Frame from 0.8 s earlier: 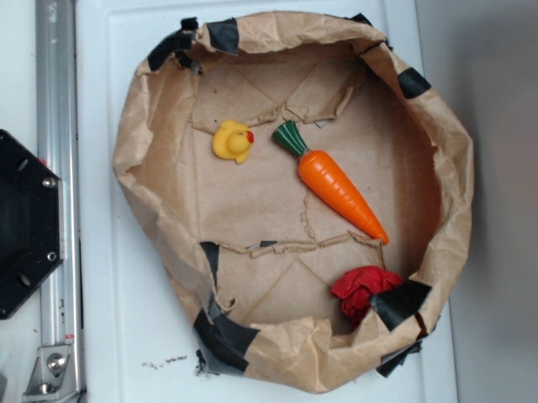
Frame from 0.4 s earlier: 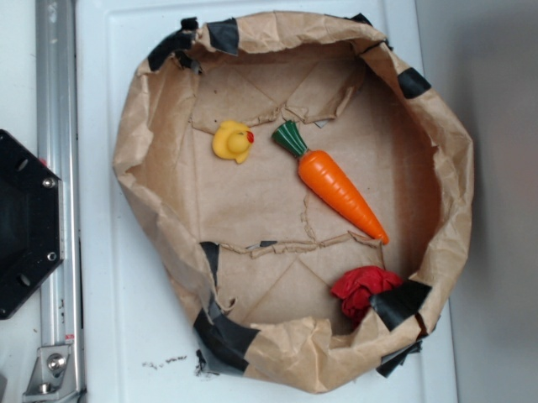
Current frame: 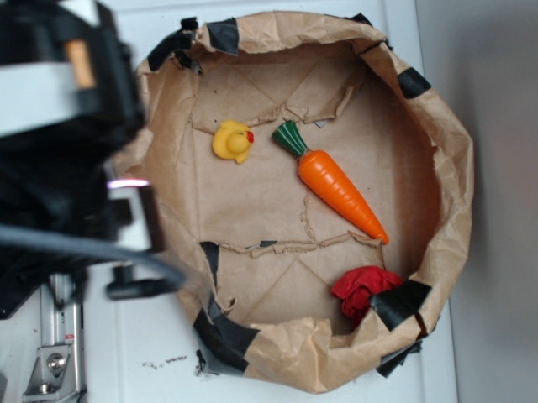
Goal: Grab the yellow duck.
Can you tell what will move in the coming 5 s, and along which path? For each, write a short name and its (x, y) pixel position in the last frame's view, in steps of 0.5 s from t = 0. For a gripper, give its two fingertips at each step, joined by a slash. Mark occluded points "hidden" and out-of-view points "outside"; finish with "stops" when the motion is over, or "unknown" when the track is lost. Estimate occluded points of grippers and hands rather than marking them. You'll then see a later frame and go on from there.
black robot gripper: (38, 139)/(122, 134) (148, 133)/(222, 139) (212, 128)/(278, 141) (207, 123)/(270, 140) (202, 118)/(262, 139) (211, 103)/(271, 126) (221, 91)/(279, 113) (227, 101)/(285, 119) (229, 123)/(288, 139) (227, 128)/(285, 142) (227, 132)/(281, 145)

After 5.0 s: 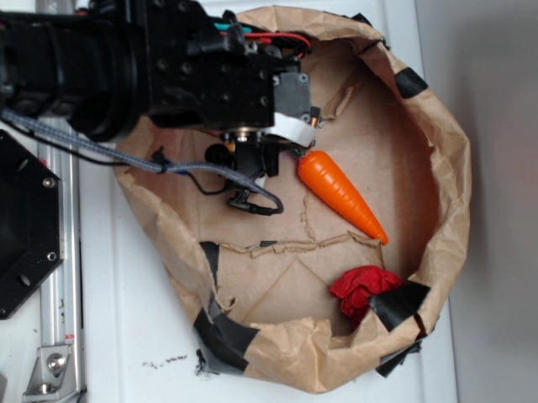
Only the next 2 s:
black robot gripper: (227, 132)/(281, 145) (209, 149)/(244, 161) (202, 153)/(230, 164) (205, 145)/(233, 156) (199, 137)/(229, 149)

